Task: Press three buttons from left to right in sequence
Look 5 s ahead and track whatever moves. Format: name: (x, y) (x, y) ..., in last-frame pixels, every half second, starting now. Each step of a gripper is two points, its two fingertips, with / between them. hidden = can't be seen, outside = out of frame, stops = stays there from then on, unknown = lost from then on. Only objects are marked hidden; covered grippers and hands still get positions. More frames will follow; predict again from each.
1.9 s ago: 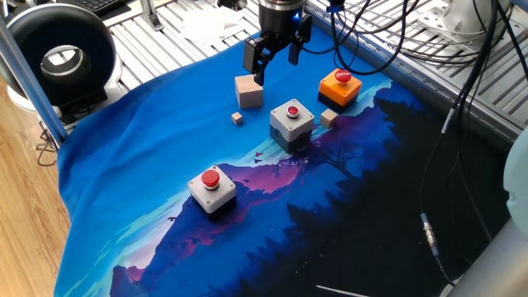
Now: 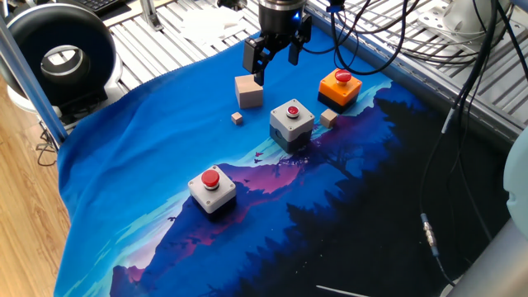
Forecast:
gripper: (260, 83)/(291, 65) (260, 83)/(291, 65) (260, 83)/(291, 65) (270, 76)/(270, 76) (249, 65)/(250, 65) (246, 63)/(246, 63) stops

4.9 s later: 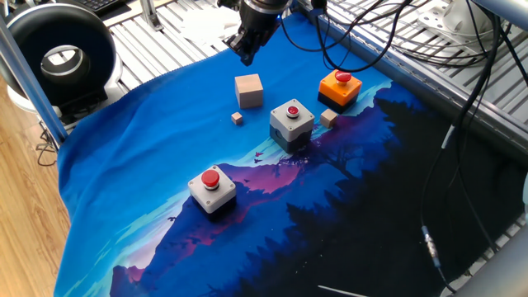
gripper: (245, 64)/(246, 63) (245, 64)/(245, 64) (245, 64)/(245, 64) (245, 64)/(246, 64) (249, 65)/(249, 65) (263, 74)/(263, 74) (259, 79)/(260, 79) (265, 80)/(265, 80) (270, 69)/(270, 69) (287, 63)/(287, 63) (307, 70)/(307, 69)

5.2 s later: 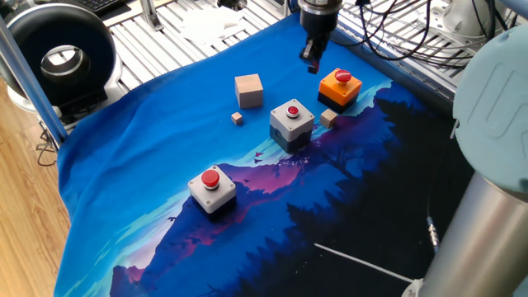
gripper: (311, 73)/(311, 73) (322, 71)/(323, 71) (337, 69)/(338, 69) (341, 66)/(341, 66) (342, 67)/(343, 66) (338, 66)/(338, 66) (340, 68)/(340, 68) (341, 70)/(341, 69) (341, 73)/(341, 73) stops

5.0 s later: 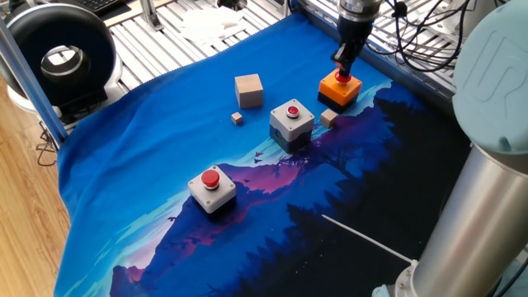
gripper: (342, 76)/(343, 75) (342, 76)/(342, 76) (340, 77)/(341, 77) (340, 75)/(341, 75) (339, 68)/(340, 68) (334, 57)/(334, 57) (319, 59)/(319, 58) (317, 65)/(317, 65) (326, 68)/(327, 68) (310, 87)/(311, 87) (296, 108)/(296, 107)

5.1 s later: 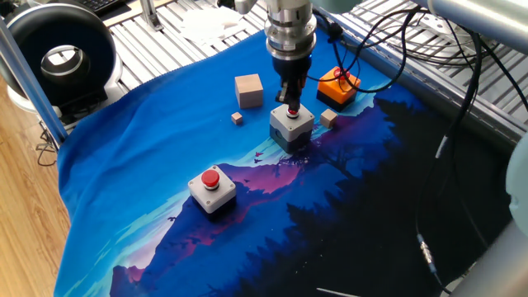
gripper: (294, 109)/(295, 109) (292, 110)/(292, 110) (295, 110)/(295, 110) (296, 112)/(297, 111) (296, 111)/(296, 111) (293, 112)/(294, 112) (291, 113)/(291, 113) (287, 110)/(287, 109) (290, 103)/(290, 103) (284, 94)/(284, 94) (275, 91)/(275, 90)

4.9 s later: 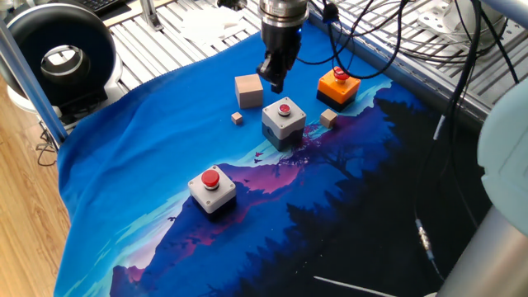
gripper: (276, 92)/(276, 92) (276, 79)/(276, 79) (263, 86)/(263, 85) (226, 112)/(227, 111) (198, 132)/(198, 132) (195, 130)/(196, 130) (199, 135)/(199, 134) (204, 157)/(205, 156) (206, 162)/(207, 162) (208, 169)/(208, 169) (208, 173)/(209, 172)

